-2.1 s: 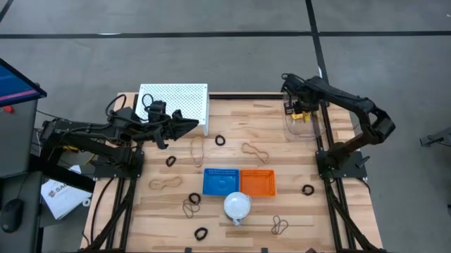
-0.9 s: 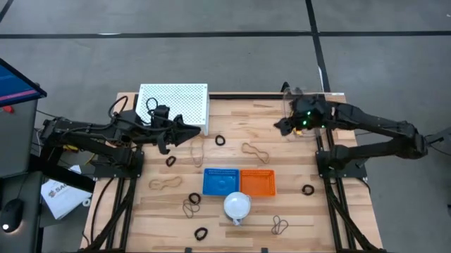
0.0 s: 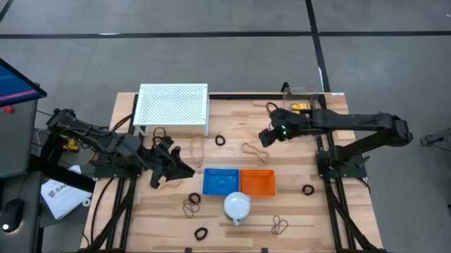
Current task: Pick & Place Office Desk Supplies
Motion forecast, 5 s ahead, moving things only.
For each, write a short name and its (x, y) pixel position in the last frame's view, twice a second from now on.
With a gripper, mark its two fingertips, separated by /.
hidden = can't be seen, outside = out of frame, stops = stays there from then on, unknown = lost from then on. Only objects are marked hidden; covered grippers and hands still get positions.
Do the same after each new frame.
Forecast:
tan rubber band: (255, 153) (255, 153) (255, 153) (253, 150) hidden hidden (268, 182) (259, 184) stops
robot's left gripper: (195, 172)/(194, 174) (198, 165)/(197, 167) (198, 162)/(197, 165) (198, 162)/(198, 164) (201, 152)/(200, 154) (202, 147)/(201, 149) (202, 147)/(201, 149) stops
robot's right gripper: (259, 138)/(268, 134) (260, 156)/(266, 150) (259, 154)/(264, 148) (259, 148)/(259, 147) (258, 141)/(259, 141) (262, 160)/(262, 160) (266, 173)/(266, 173) (265, 178)/(265, 178) (260, 184)/(260, 184) (261, 180)/(261, 180) (258, 175)/(261, 173)

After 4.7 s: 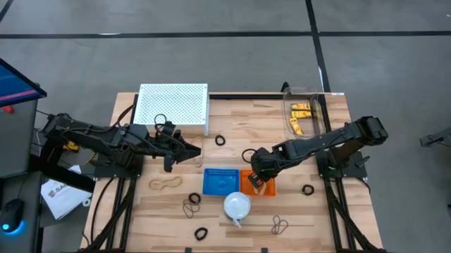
robot's left gripper: (201, 150)/(201, 153) (201, 150)/(201, 153) (201, 153)/(201, 155) (201, 155)/(200, 158) (200, 157)/(200, 159) (199, 161)/(198, 164) stops
robot's right gripper: (260, 177)/(261, 177) (255, 174)/(261, 170) (258, 177)/(266, 173) (280, 197)/(287, 193) (279, 224)/(286, 221) (271, 234)/(277, 231) (276, 230)/(279, 229) (281, 206)/(281, 206) (265, 180)/(265, 180) (259, 174)/(259, 174) (259, 177)/(259, 177)

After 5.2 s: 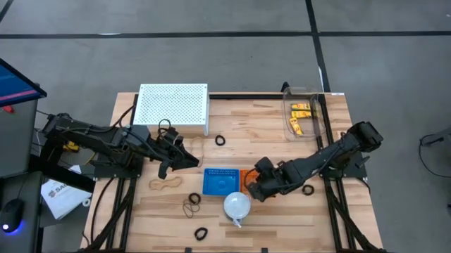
robot's left gripper: (199, 162)/(198, 165) (199, 162)/(198, 165) (200, 159)/(199, 162) (200, 158)/(199, 161) (200, 158)/(200, 160) (200, 158)/(200, 160) (177, 175)/(178, 178) (163, 181)/(166, 183) (167, 181)/(169, 183) (174, 183)/(174, 184) (172, 173)/(177, 179)
robot's right gripper: (258, 178)/(259, 178) (257, 186)/(266, 182) (258, 182)/(268, 180) (255, 178)/(266, 175) (262, 179)/(272, 175) (262, 176)/(272, 172) (261, 165)/(271, 162) (262, 156)/(272, 153) stops

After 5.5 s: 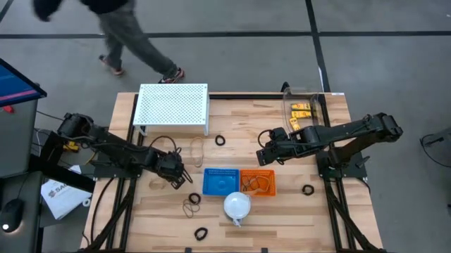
tan rubber band: (161, 183) (194, 164) (211, 145) (223, 136) (235, 126) (233, 125) (236, 126) (248, 128) (261, 154) (263, 171) (261, 175)
robot's left gripper: (175, 176)/(176, 176) (203, 158)/(203, 158) (214, 131)/(214, 131) (231, 122)/(231, 122) (237, 114)/(237, 114) (237, 113)/(237, 113) (237, 113)/(237, 113) (219, 120)/(219, 121) (201, 112)/(201, 113) (204, 118)/(205, 120) (205, 123)/(205, 124)
robot's right gripper: (262, 156)/(272, 153) (262, 154)/(272, 151) (243, 140)/(250, 134) (235, 129)/(241, 122) (229, 134)/(234, 126) (228, 128)/(233, 121) (229, 123)/(230, 123) (243, 128)/(243, 128) (256, 157)/(256, 157) (259, 172)/(259, 172) (257, 177)/(257, 177)

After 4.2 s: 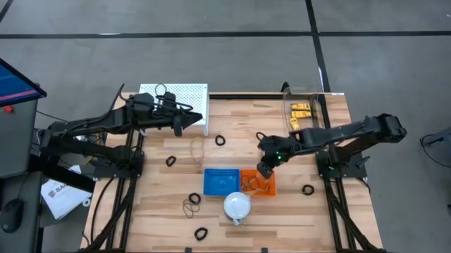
tan rubber band: (264, 169) (263, 173) (260, 178) (255, 181) stops
robot's left gripper: (202, 116)/(203, 117) (204, 120)/(205, 122) (205, 125)/(205, 126) (205, 129)/(205, 131) (205, 131)/(205, 133) (205, 131)/(205, 133) (190, 158)/(191, 162) (197, 163)/(196, 170) (200, 163)/(198, 169) (200, 165)/(199, 169) (199, 160)/(199, 161)
robot's right gripper: (257, 166)/(257, 166) (259, 177)/(259, 177) (255, 179)/(255, 179) (253, 188)/(254, 186) (254, 192)/(255, 188) (249, 167)/(251, 163) (254, 138)/(256, 135) (259, 130)/(261, 128) stops

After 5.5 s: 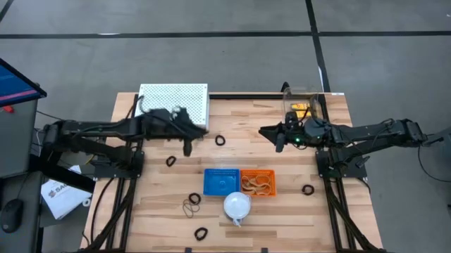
tan rubber band: (200, 137) (217, 128) (234, 119) (237, 117) (237, 116) (236, 110) (239, 114) (253, 130) (260, 161) (260, 177) (255, 184)
robot's left gripper: (209, 130)/(209, 130) (224, 110)/(224, 110) (240, 107)/(240, 107) (241, 106)/(241, 106) (241, 108)/(241, 108) (236, 105)/(236, 105) (215, 99)/(215, 99) (204, 106)/(203, 106) (203, 110)/(203, 110) (203, 111)/(203, 111) (203, 117)/(203, 117)
robot's right gripper: (259, 130)/(260, 128) (259, 123)/(260, 120) (259, 118)/(260, 114) (236, 114)/(238, 110) (228, 113)/(230, 110) (234, 113)/(234, 113) (242, 119)/(242, 119) (248, 124)/(248, 124) (256, 156)/(256, 156) (259, 172)/(259, 172) (251, 181)/(251, 181)

